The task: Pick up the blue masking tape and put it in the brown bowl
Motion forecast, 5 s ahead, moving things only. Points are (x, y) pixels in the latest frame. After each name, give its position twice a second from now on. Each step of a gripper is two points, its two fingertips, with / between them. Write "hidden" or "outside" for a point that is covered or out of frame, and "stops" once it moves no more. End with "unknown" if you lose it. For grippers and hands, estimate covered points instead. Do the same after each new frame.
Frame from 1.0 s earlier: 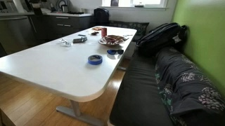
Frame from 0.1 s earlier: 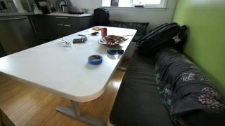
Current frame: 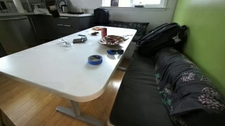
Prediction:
blue masking tape roll: (95, 60) (95, 60) (95, 60) (95, 60) (95, 60) (95, 60) (95, 60) (95, 60) (95, 60) (94, 56) (98, 46)
gripper: (57, 18)/(53, 14) (72, 45)/(69, 39) (77, 50)/(73, 44) (84, 48)/(75, 45) (88, 46)/(78, 45) (88, 48)/(76, 48) (95, 57)/(83, 57) (93, 59)/(81, 59) (91, 60)/(86, 60) (90, 56)/(88, 56) (94, 47)/(92, 47)

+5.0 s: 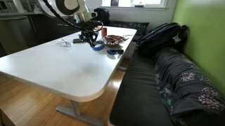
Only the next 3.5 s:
blue masking tape roll: (98, 46) (102, 35) (104, 34) (105, 34) (106, 34) (102, 38) stops
gripper: (94, 47)/(92, 47) (98, 34)/(96, 35) (99, 30)/(98, 31) (105, 31)/(104, 31) (104, 35)/(103, 35) (99, 38)/(97, 38) (100, 36)/(99, 36) (101, 37)/(100, 37)

